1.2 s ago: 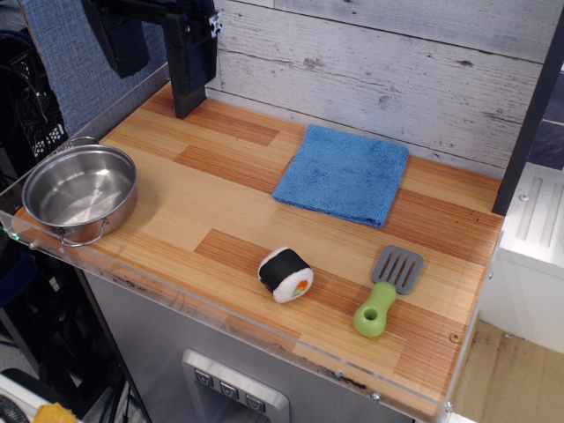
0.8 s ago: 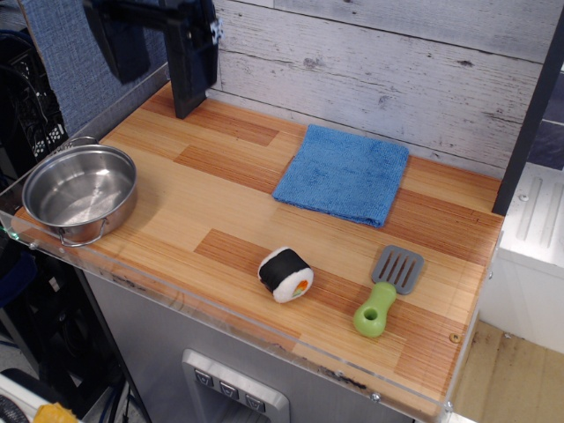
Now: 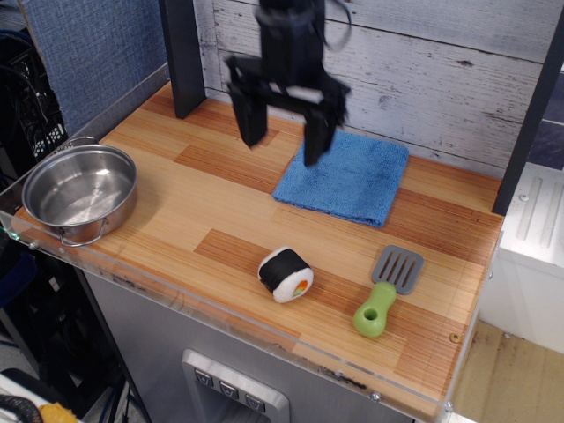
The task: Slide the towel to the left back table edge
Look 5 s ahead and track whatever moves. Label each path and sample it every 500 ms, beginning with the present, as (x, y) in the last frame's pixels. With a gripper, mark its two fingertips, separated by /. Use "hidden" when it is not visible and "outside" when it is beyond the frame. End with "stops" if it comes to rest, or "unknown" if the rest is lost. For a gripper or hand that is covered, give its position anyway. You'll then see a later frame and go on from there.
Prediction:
blue towel: (344, 174) (345, 174) (349, 173) (354, 173) (359, 172) (339, 164) (281, 146) (223, 133) (199, 136) (193, 147) (193, 147)
black robot gripper: (253, 145)/(311, 164) (263, 165)/(320, 184) (275, 171)/(331, 189) (288, 177)/(343, 195) (301, 182)/(355, 200) (282, 173)/(333, 190) (225, 152)/(273, 170) (164, 140)/(210, 157) (136, 118)/(182, 127) (115, 48)/(163, 47) outside

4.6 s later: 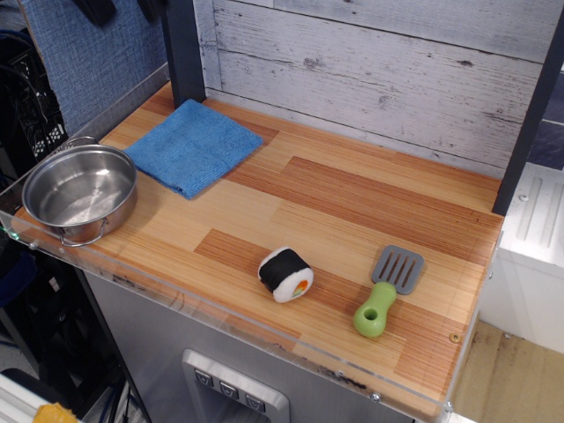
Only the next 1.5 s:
black robot gripper: (103, 22)/(151, 21) outside outside (156, 9)/(219, 27)

